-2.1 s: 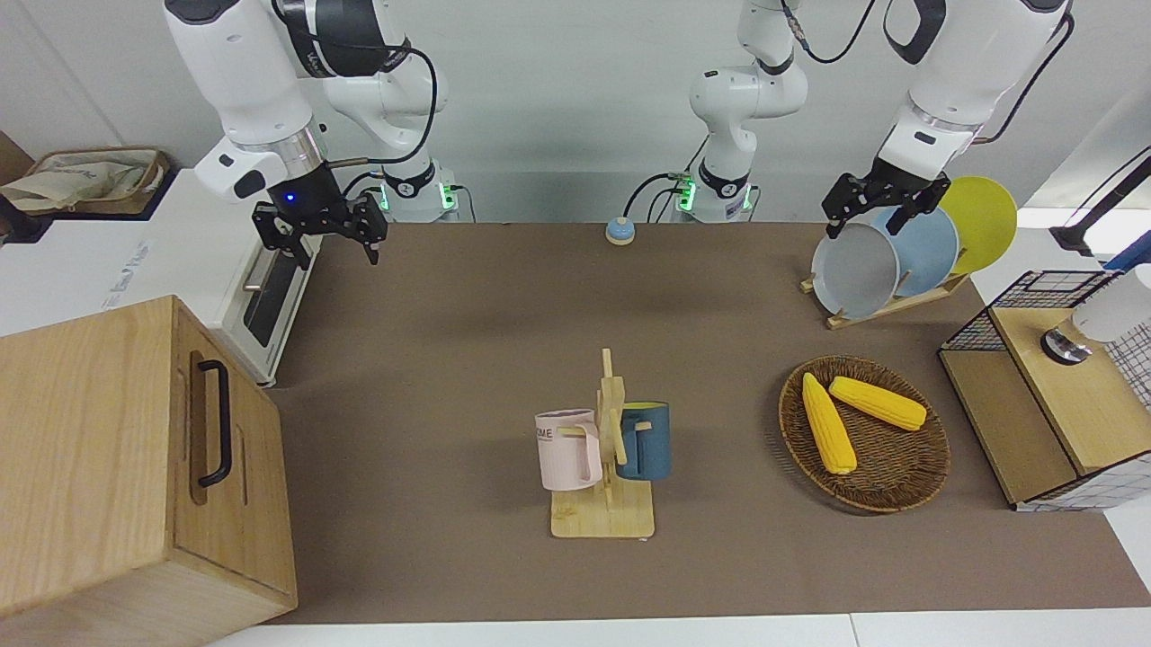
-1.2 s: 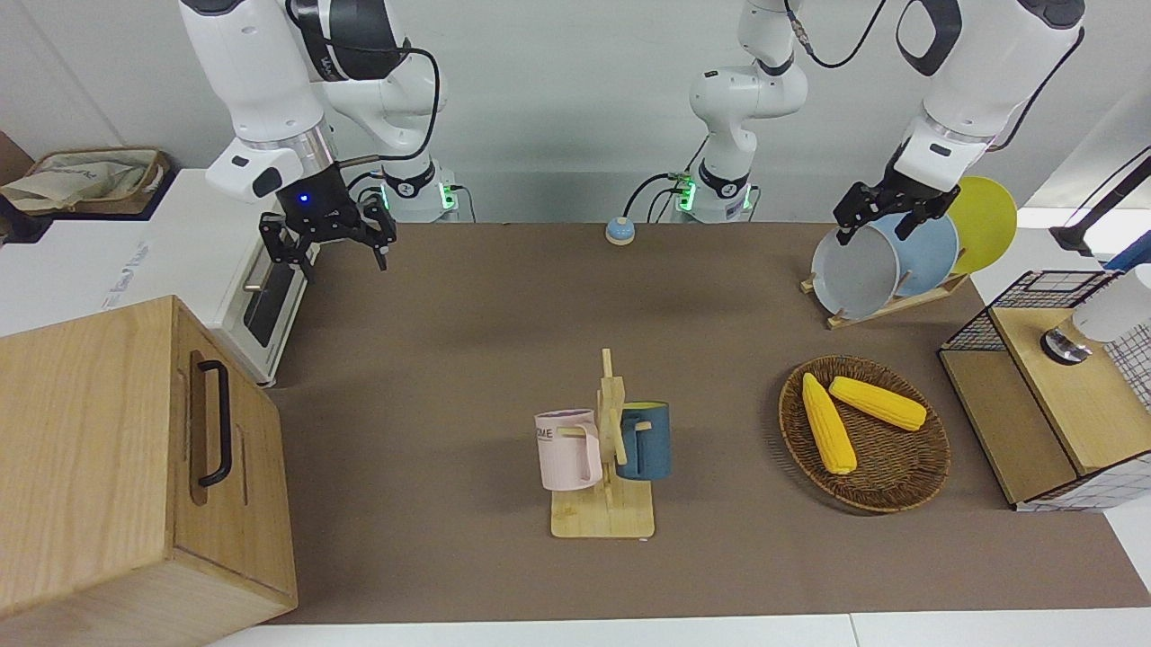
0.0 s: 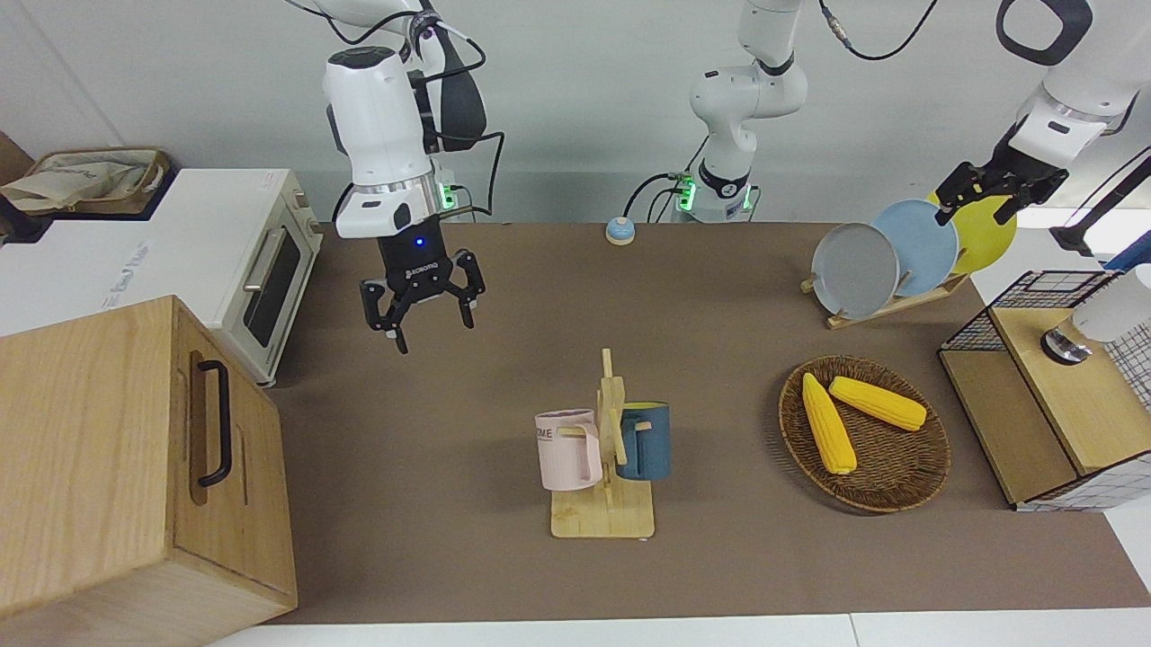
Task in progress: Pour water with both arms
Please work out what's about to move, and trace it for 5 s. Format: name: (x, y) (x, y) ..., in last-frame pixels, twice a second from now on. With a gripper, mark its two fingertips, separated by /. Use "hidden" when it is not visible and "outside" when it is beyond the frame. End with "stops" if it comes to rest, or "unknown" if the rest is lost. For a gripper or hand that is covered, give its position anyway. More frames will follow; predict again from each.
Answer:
left gripper: (403, 352)/(471, 327) (435, 366)/(499, 339) (459, 379)/(516, 350) (478, 399)/(534, 368) (494, 417)/(546, 387) (504, 431)/(551, 401) (509, 435)/(550, 408) (521, 437)/(552, 415) (532, 433)/(553, 418) (534, 435)/(545, 425) (535, 438)/(543, 429)
right gripper: (941, 225)/(1000, 223) (986, 216)/(1046, 214) (1025, 216)/(1084, 219) (1064, 234)/(1125, 237) (1079, 266)/(1137, 260) (1084, 296)/(1138, 281) (1079, 313)/(1131, 290) (1072, 321)/(1121, 297) (1074, 328)/(1112, 303) (1079, 331)/(1108, 308) (1083, 332)/(1112, 309)

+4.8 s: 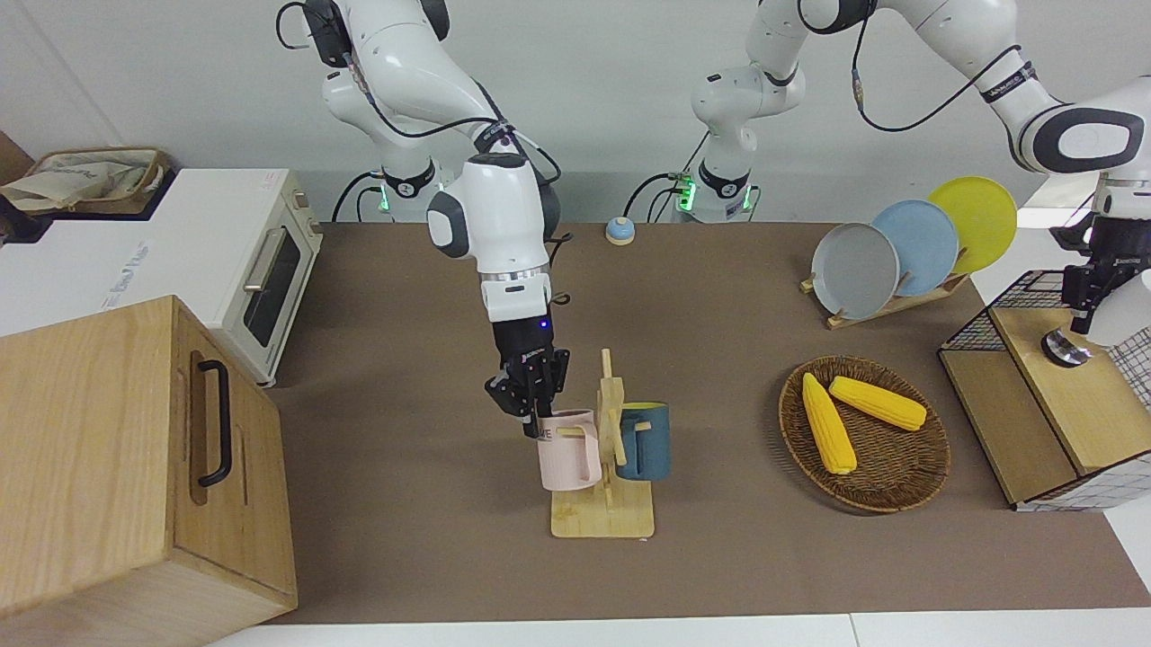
white bottle with metal end: (1113, 315) (1123, 314) (1131, 313) (1134, 312) (1138, 310) (1143, 304) (1146, 298) (1148, 292) stops
right gripper: (1079, 332)/(1108, 309) (1089, 332)/(1117, 309) (1099, 331)/(1126, 307) (1102, 329)/(1129, 305) (1105, 327)/(1132, 303) (1113, 321)/(1140, 298) (1118, 313)/(1145, 292) (1122, 306)/(1148, 285) (1124, 302)/(1149, 282) stops

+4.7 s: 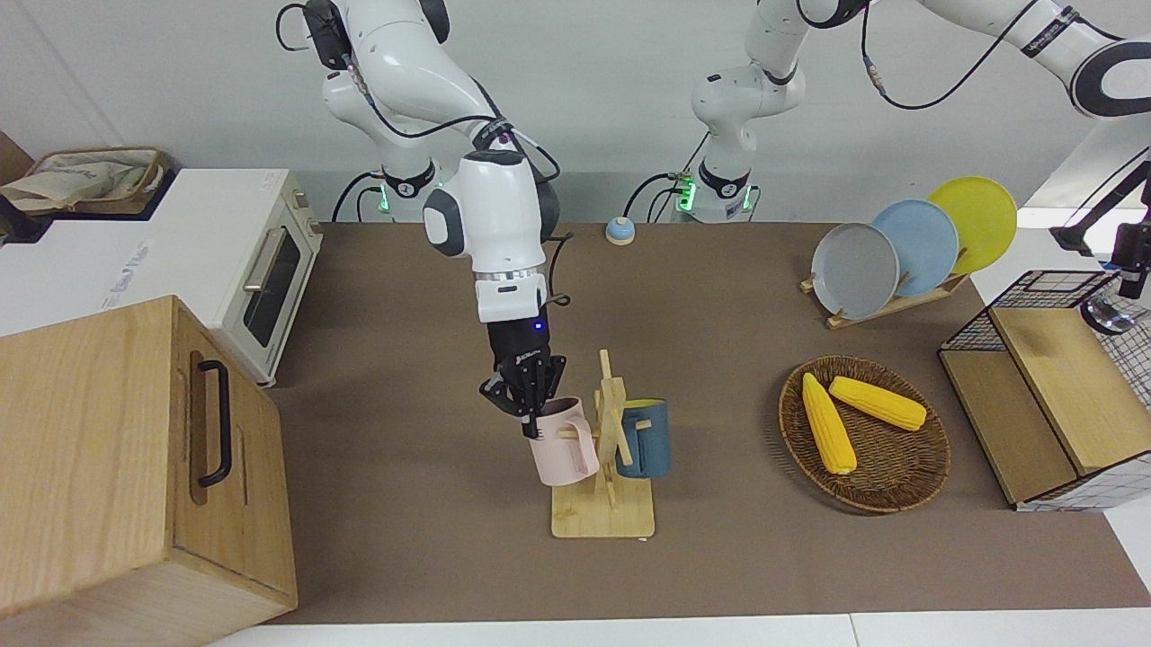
pink mug: (563, 442) (556, 441) (550, 439) (537, 434) (508, 428) (454, 410) (434, 367) (471, 324) (541, 288) (607, 269) (652, 279)
white bottle with metal end: (1149, 286) (1149, 286) (1149, 286) (1149, 286) (1149, 286) (1149, 283) (1126, 268) (1085, 259) (1033, 253) (973, 240) (911, 235)
left gripper: (530, 437)/(538, 428) (524, 436)/(531, 427) (518, 433)/(525, 424) (507, 429)/(514, 420) (477, 423)/(484, 414) (422, 403)/(430, 394) (401, 358)/(409, 349) (439, 314)/(448, 306) (512, 275)/(521, 270) (582, 254)/(591, 249) (634, 262)/(643, 257)
right gripper: (1128, 297)/(1149, 279) (1129, 297)/(1149, 279) (1129, 297)/(1149, 279) (1129, 297)/(1149, 279) (1129, 297)/(1149, 279) (1129, 294)/(1149, 276) (1098, 285)/(1128, 267) (1046, 280)/(1082, 262) (987, 274)/(1025, 259) (930, 260)/(968, 249) (872, 252)/(914, 244)

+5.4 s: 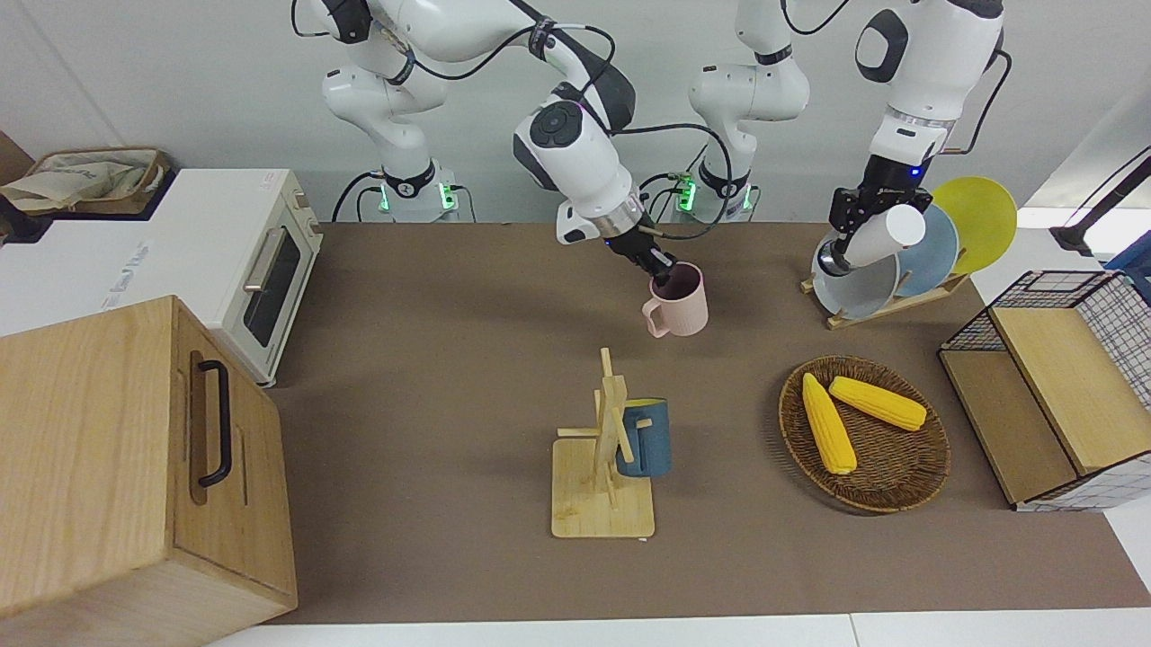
pink mug: (678, 300) (694, 313) (709, 326) (719, 334) (719, 332) (708, 332) stops
white bottle with metal end: (876, 237) (866, 241) (857, 244) (850, 247) (849, 250) (849, 250) (845, 251) (839, 254) (822, 255) (798, 253) (772, 249)
left gripper: (664, 284)/(673, 279) (683, 300)/(692, 295) (703, 316)/(710, 311) (717, 328)/(724, 322) (721, 329)/(727, 323) (721, 331)/(720, 323) (724, 330)/(722, 323) (722, 329)/(726, 322) (693, 323)/(718, 319) (614, 296)/(668, 310) (542, 289)/(604, 290)
right gripper: (838, 253)/(881, 248) (829, 255)/(872, 251) (821, 256)/(864, 253) (815, 257)/(858, 256) (815, 259)/(858, 257) (813, 259)/(856, 257) (809, 259)/(853, 258) (803, 261)/(848, 261) (788, 262)/(834, 262) (766, 258)/(813, 260) (744, 252)/(791, 256)

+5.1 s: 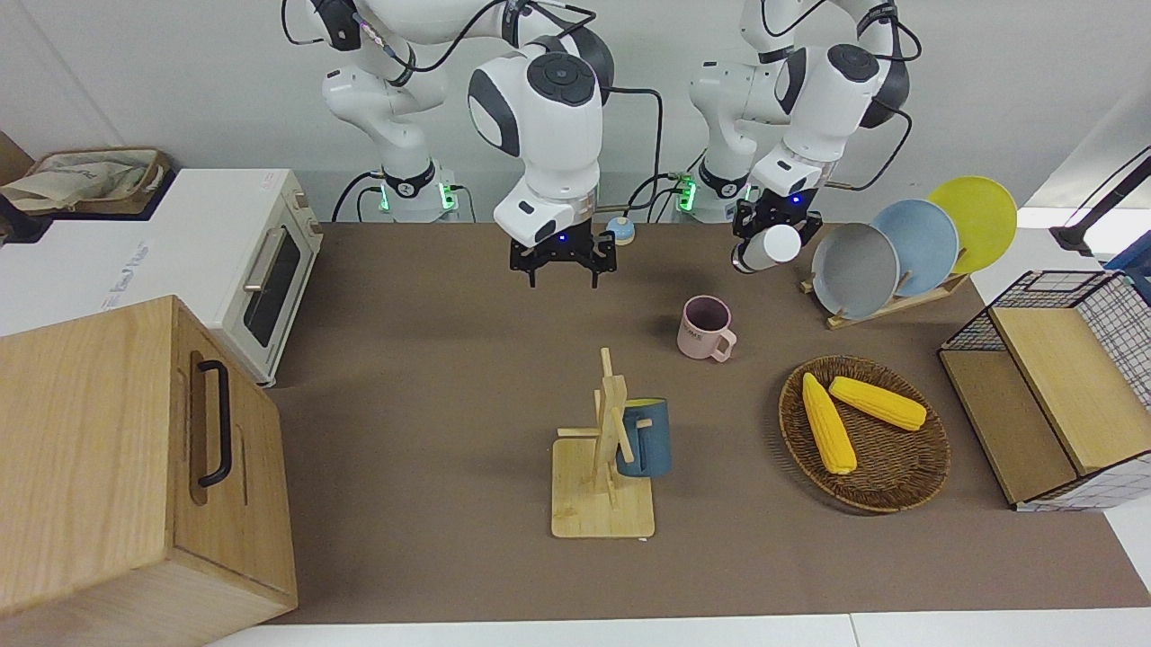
white bottle with metal end: (768, 248) (750, 246) (721, 247) (715, 257) (719, 267) stops
left gripper: (532, 288)/(595, 288) (468, 283)/(535, 279) (347, 274)/(419, 264) (324, 265)/(396, 256) (321, 261)/(394, 252) (315, 253)/(390, 244) stops
right gripper: (741, 252)/(788, 255) (724, 250)/(771, 253) (696, 249)/(743, 251) (692, 256)/(738, 257) (696, 263)/(741, 263) stops

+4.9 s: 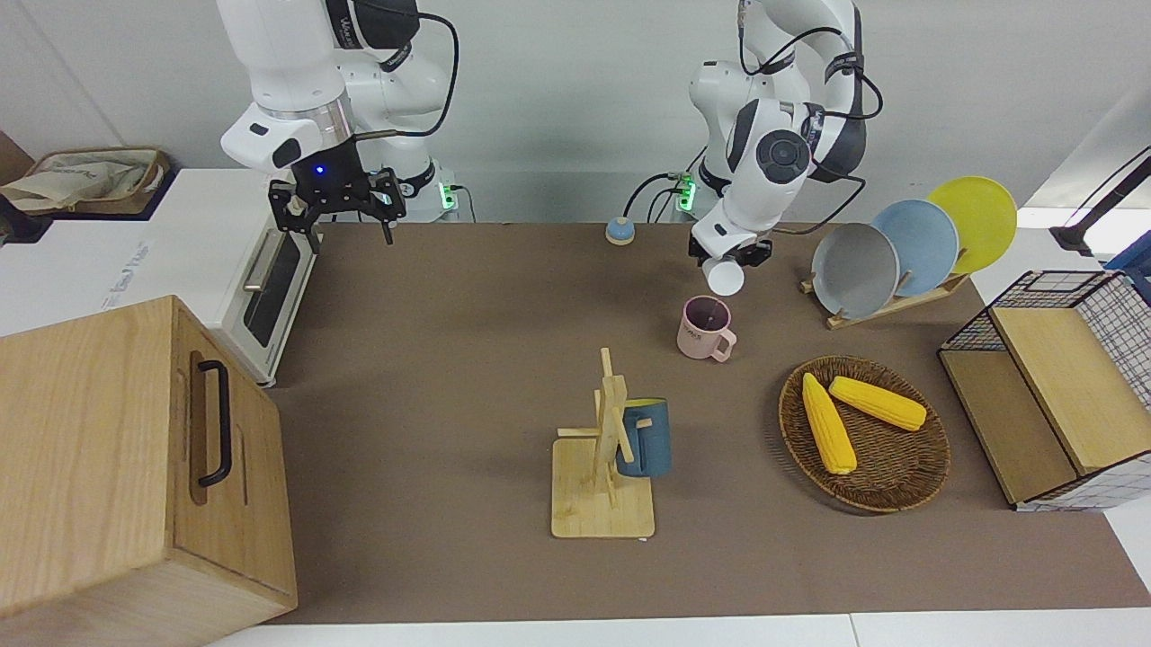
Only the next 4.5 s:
white bottle with metal end: (723, 275) (723, 275) (724, 271) (732, 262) (755, 270) (806, 275) (858, 280) (946, 274) (1052, 264) (1122, 270)
right gripper: (700, 268)/(745, 268) (700, 268)/(745, 268) (701, 266)/(746, 266) (706, 264)/(752, 264) (727, 275)/(772, 275) (776, 282)/(820, 281) (825, 289)/(868, 286) (907, 291)/(949, 282) (1012, 288)/(1050, 272) (1092, 284)/(1124, 269)

